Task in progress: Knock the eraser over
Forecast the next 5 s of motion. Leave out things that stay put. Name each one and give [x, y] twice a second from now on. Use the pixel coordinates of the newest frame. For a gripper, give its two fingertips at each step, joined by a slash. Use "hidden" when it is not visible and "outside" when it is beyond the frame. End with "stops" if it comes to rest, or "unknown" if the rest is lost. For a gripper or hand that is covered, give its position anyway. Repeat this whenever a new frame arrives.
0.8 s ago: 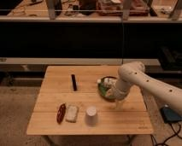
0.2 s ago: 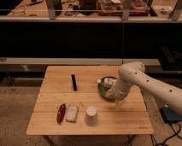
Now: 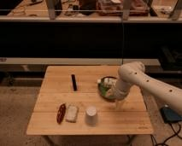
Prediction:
robot's right gripper: [116, 108]/[106, 95] [116, 108]/[106, 95] [116, 108]/[106, 95] [114, 104]/[106, 91] [106, 75]/[105, 72] [101, 64]/[101, 62] [95, 58]/[95, 57] [86, 66]/[85, 65] [82, 77]/[82, 76] [81, 79]/[81, 78] [81, 79]/[80, 78]

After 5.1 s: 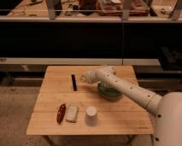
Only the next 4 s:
robot's right gripper: [80, 78]/[80, 77] [81, 79]/[80, 78] [81, 76]/[80, 75] [80, 75]/[80, 74] [80, 75]/[80, 74] [80, 75]/[80, 74] [80, 75]/[80, 74] [81, 73]/[81, 72] [79, 74]/[78, 73]

